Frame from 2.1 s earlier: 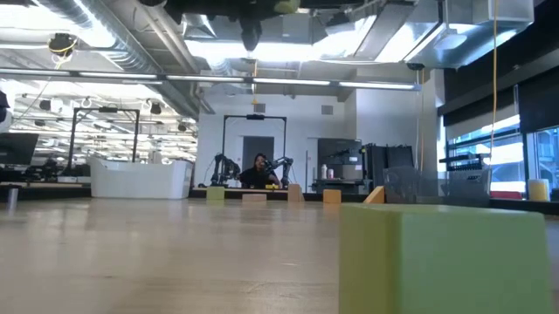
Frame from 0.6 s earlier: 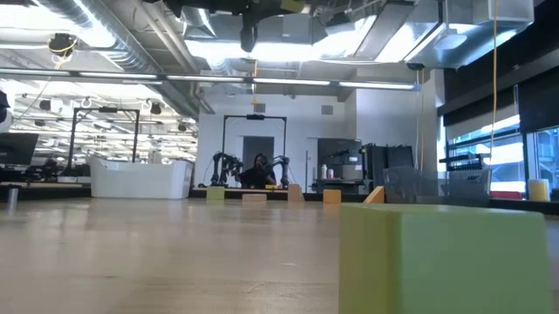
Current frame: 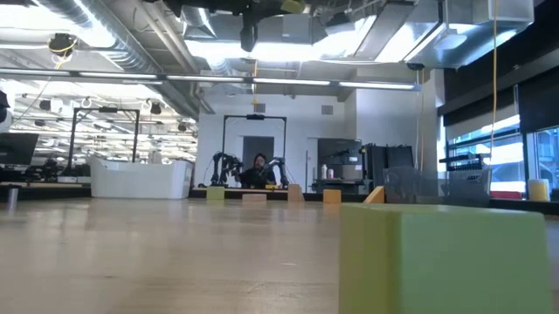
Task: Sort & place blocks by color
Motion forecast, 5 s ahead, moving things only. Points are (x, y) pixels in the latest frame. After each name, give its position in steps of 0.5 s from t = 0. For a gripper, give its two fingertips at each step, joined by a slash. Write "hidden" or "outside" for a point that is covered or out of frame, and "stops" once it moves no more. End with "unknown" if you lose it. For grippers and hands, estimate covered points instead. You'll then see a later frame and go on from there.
small green block: (292, 6) (291, 11) (291, 14) (291, 13) (294, 3) (295, 1) (293, 4) (292, 9) (291, 9) (299, 15) (355, 66)
robot's left gripper: (298, 0)/outside (297, 6)/(298, 1) (296, 9)/(297, 4) (297, 8)/(297, 3) outside outside (300, 5)/outside (300, 7)/(301, 1) (299, 10)/outside (296, 18)/(299, 8) (296, 19)/(298, 12)
robot's right gripper: outside (293, 5)/(293, 4) (295, 10)/(296, 9) (296, 10)/(296, 6) (298, 13)/(297, 9) (298, 14)/(297, 10) (297, 13)/(296, 9) (294, 18)/(293, 15) (292, 16)/(292, 13) (305, 24)/(306, 20) (355, 74)/(361, 72)

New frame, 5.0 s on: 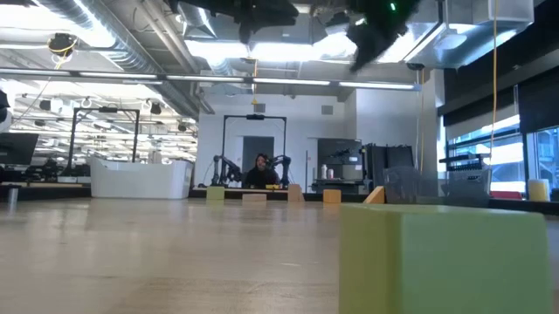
small green block: (355, 66) (415, 131) (430, 162) hidden hidden hidden hidden hidden hidden hidden hidden
robot's left gripper: (296, 19)/(298, 12) (296, 18)/(298, 12) (297, 17)/(299, 10) (297, 17)/(299, 11) (287, 42)/(289, 36) (263, 45)/(258, 37) (246, 31)/(238, 20) (237, 20)/(228, 6) (237, 23)/(232, 9) (245, 24)/(241, 10) (246, 24)/(241, 11)
robot's right gripper: (355, 74)/(361, 72) (404, 137)/(412, 135) (421, 168)/(430, 167) (423, 174)/(435, 173) (394, 145)/(401, 148) (421, 39)/(405, 59) outside/(505, 9) outside outside outside outside

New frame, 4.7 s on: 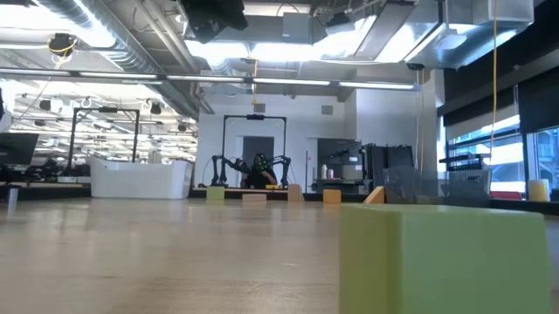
orange cube: hidden hidden hidden hidden hidden hidden hidden hidden (422, 125) (386, 110) (325, 85)
robot's left gripper: (245, 24)/(241, 11) (246, 24)/(241, 11) (246, 24)/(241, 11) (246, 23)/(241, 10) (246, 23)/(241, 10) (246, 23)/(241, 10) (248, 28)/(245, 16) (249, 28)/(244, 17) (254, 40)/(248, 37) (256, 50)/(251, 51) (255, 52)/(254, 52)
robot's right gripper: outside outside outside outside outside outside outside outside (538, 179)/(536, 193) (315, 69)/(314, 87) (269, 29)/(269, 42)

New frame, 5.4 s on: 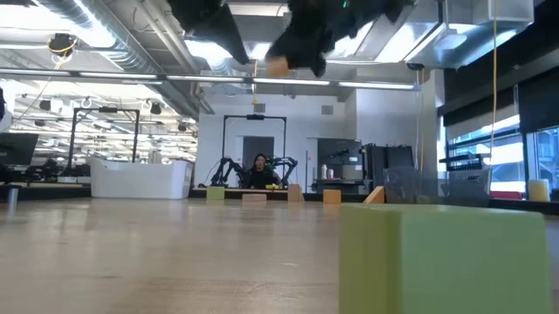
orange cube: (277, 65) (257, 152) (262, 188) (263, 198) stops
robot's left gripper: (248, 60)/(248, 60) (233, 41)/(233, 40) (228, 38)/(229, 37) (226, 41)/(226, 40) (214, 52)/(214, 50) (221, 70)/(219, 67) (246, 115)/(246, 112) (261, 125)/(263, 121) (264, 124)/(269, 118) (267, 156)/(270, 151) (273, 188)/(273, 188)
robot's right gripper: (266, 60)/(268, 69) (246, 146)/(249, 152) (251, 184)/(254, 188) (248, 183)/(253, 187) (285, 107)/(287, 113) (354, 137)/(353, 139) (368, 155)/(370, 157) (359, 152)/(361, 154) (354, 150)/(357, 152) stops

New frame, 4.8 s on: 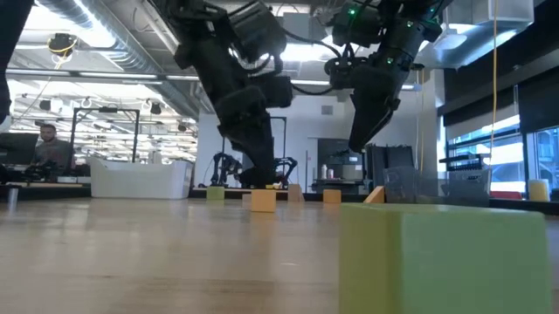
orange cube: (263, 201) (263, 201) (263, 201) (256, 199) (202, 118) (114, 37) hidden hidden hidden hidden hidden
robot's left gripper: (272, 178)/(273, 175) (269, 204)/(269, 206) (265, 208)/(264, 211) (258, 210)/(260, 211) (210, 127)/(211, 122) (84, 40)/(78, 23) outside outside outside outside (132, 53)/(144, 37)
robot's right gripper: (352, 149)/(354, 151) (348, 148)/(351, 150) (347, 147)/(350, 149) (347, 147)/(350, 149) (344, 145)/(347, 148) (337, 141)/(340, 145) (321, 105)/(317, 118) (313, 98)/(309, 111) (314, 97)/(310, 111) (311, 83)/(311, 95) (312, 95)/(318, 104)

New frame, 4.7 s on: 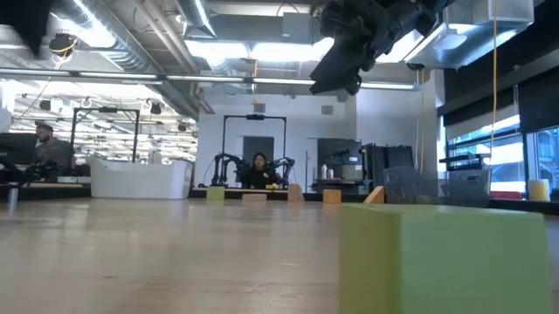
orange cube: (332, 196) (332, 196) (332, 196) (332, 196) (329, 196) (325, 196) (300, 149) (275, 101) (257, 70) (249, 49) (249, 49)
robot's left gripper: (38, 58)/(43, 35) (157, 59)/(169, 45) (197, 62)/(208, 48) (197, 65)/(208, 51) (197, 65)/(208, 51) (197, 65)/(208, 52) (200, 64)/(206, 53) (209, 56)/(208, 60) (236, 36)/(232, 42) (244, 41)/(238, 46) (247, 42)/(241, 46)
robot's right gripper: (313, 81)/(312, 92) (318, 107)/(327, 113) (331, 158)/(341, 160) (328, 182)/(338, 182) (328, 197)/(338, 196) (324, 202)/(331, 200) (304, 174)/(308, 176) (276, 100)/(275, 110) (260, 65)/(256, 77) (252, 44)/(246, 58) (251, 41)/(244, 55)

